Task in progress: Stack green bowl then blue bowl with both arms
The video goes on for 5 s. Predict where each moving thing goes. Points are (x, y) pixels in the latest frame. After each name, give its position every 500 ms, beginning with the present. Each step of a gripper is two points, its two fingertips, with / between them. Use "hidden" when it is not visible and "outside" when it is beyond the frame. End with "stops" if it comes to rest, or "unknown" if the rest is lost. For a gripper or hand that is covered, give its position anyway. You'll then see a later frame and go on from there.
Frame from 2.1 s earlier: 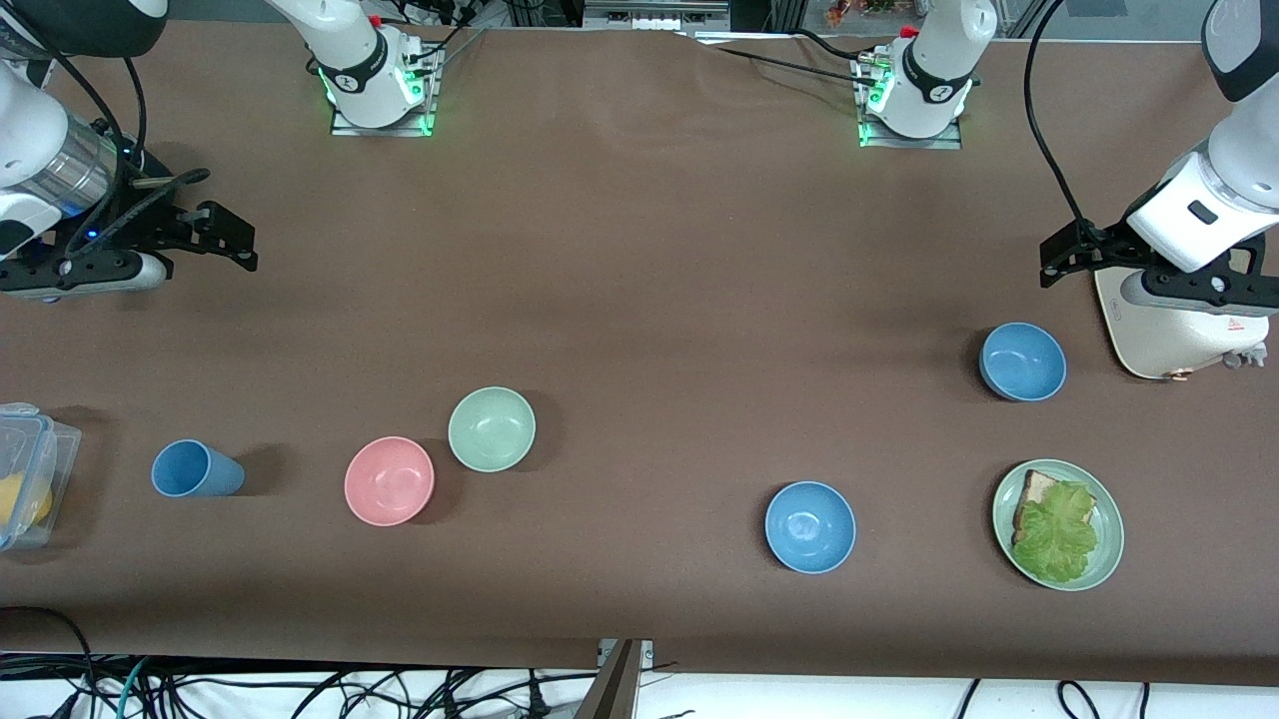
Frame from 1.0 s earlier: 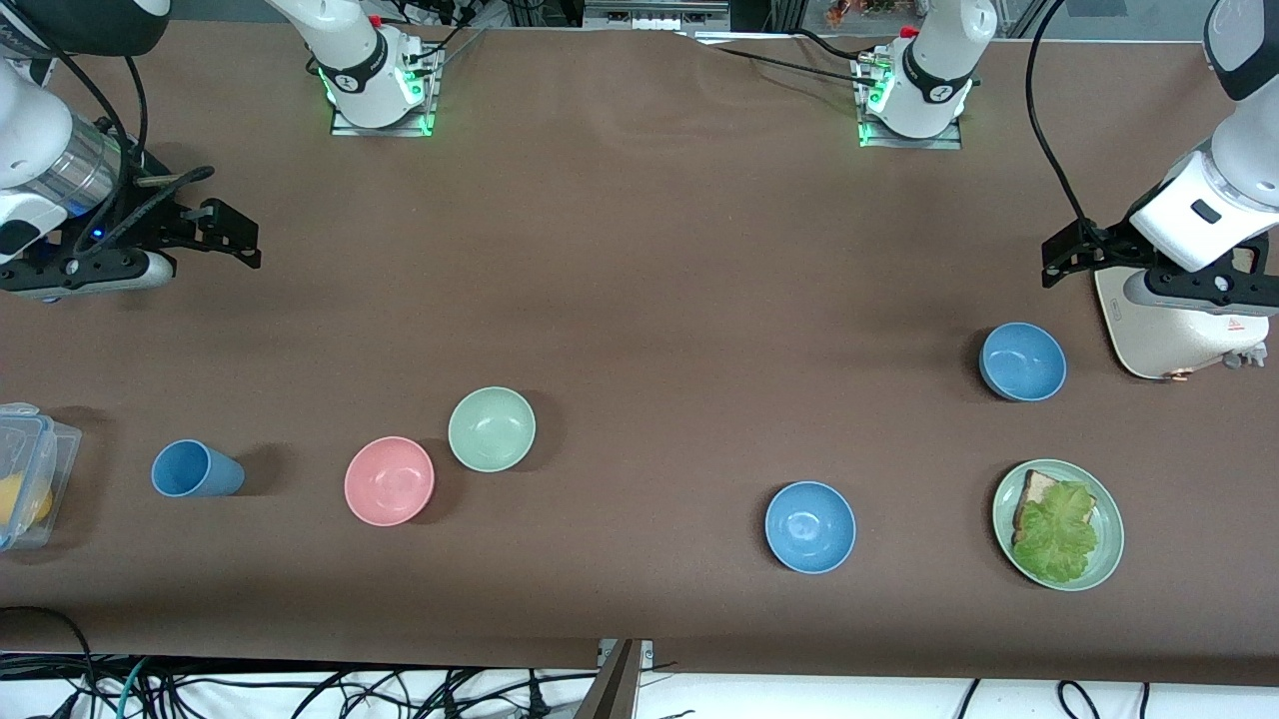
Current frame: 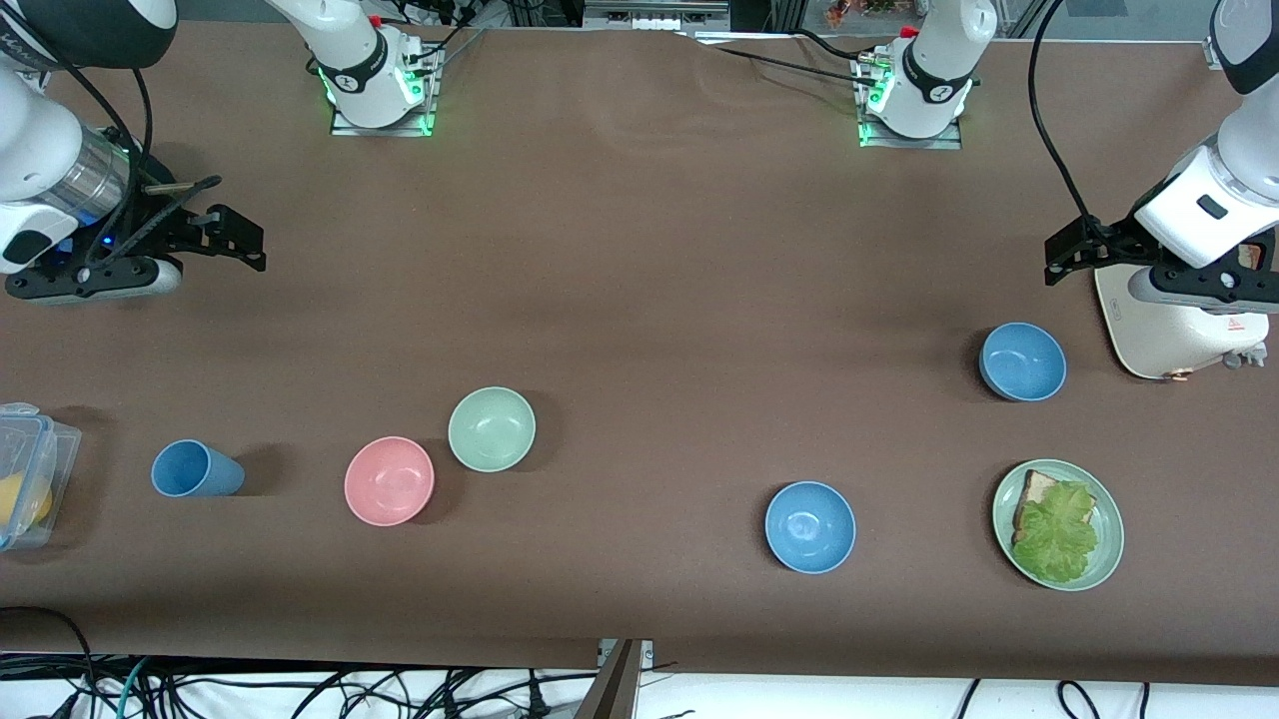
green bowl: (492, 429) (492, 429) (492, 429) (492, 429) (492, 429) (493, 429) (514, 422) (605, 374) (697, 326) (712, 319) (710, 320)
robot's right gripper: (184, 272)/(260, 264) (186, 274)/(262, 265) (187, 274)/(262, 265) (333, 355)/(398, 350) (420, 417)/(475, 414) (447, 424)/(493, 422) (463, 425)/(475, 425) (546, 393)/(548, 393) (666, 314)/(669, 314) (640, 332)/(671, 335) (456, 382)/(521, 387)

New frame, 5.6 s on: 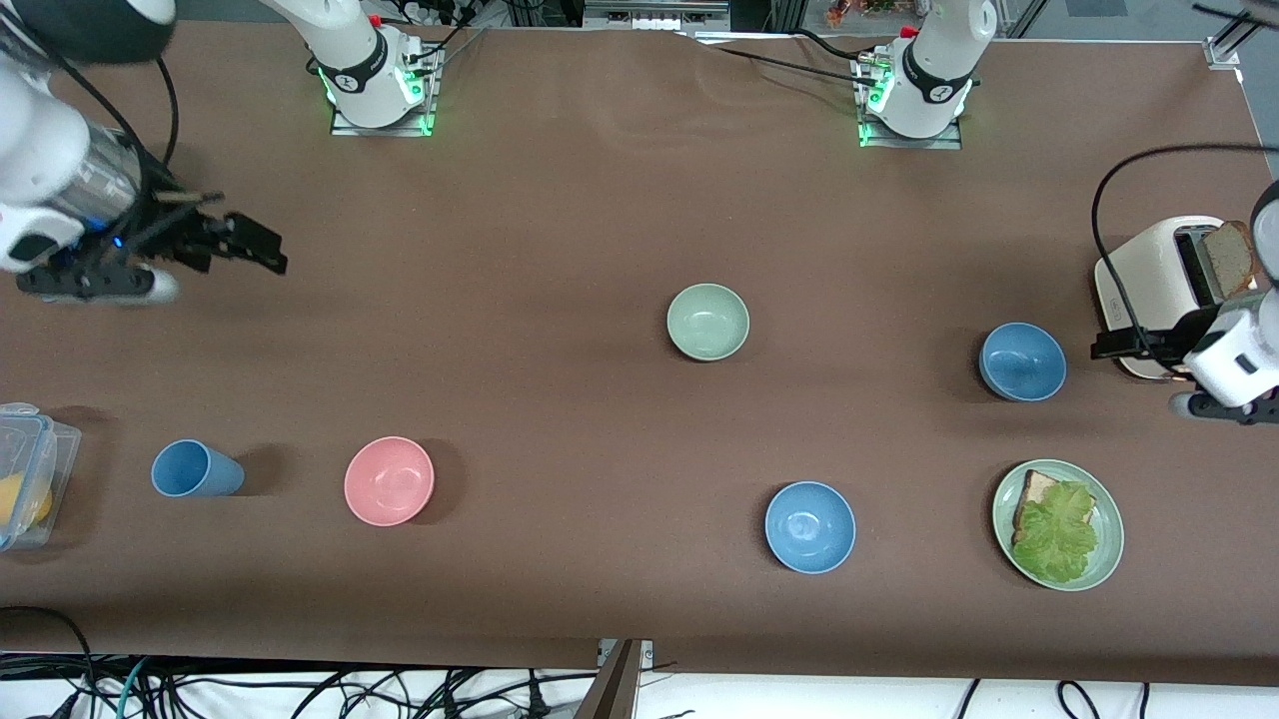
blue bowl: (1023, 362) (1023, 362) (1020, 361) (1018, 359) (978, 349) (862, 326) (729, 300) (718, 309) (707, 318) stops
robot's left gripper: (1094, 352)/(1159, 358) (1060, 375)/(1114, 387) (1028, 360)/(1066, 373) (1049, 370)/(1051, 371) (1037, 367)/(1040, 369) (861, 341)/(864, 343) (765, 320)/(767, 322) (745, 327)/(748, 329) (738, 325)/(754, 336) (741, 329)/(791, 359) (931, 308)/(1003, 328)
robot's right gripper: (211, 264)/(281, 265) (204, 238)/(275, 238) (218, 240)/(288, 240) (214, 241)/(284, 242) (214, 241)/(284, 242) (213, 241)/(283, 241) (218, 257)/(287, 259) (200, 262)/(272, 263) (206, 269)/(277, 270) (207, 269)/(278, 270) (213, 279)/(286, 278)

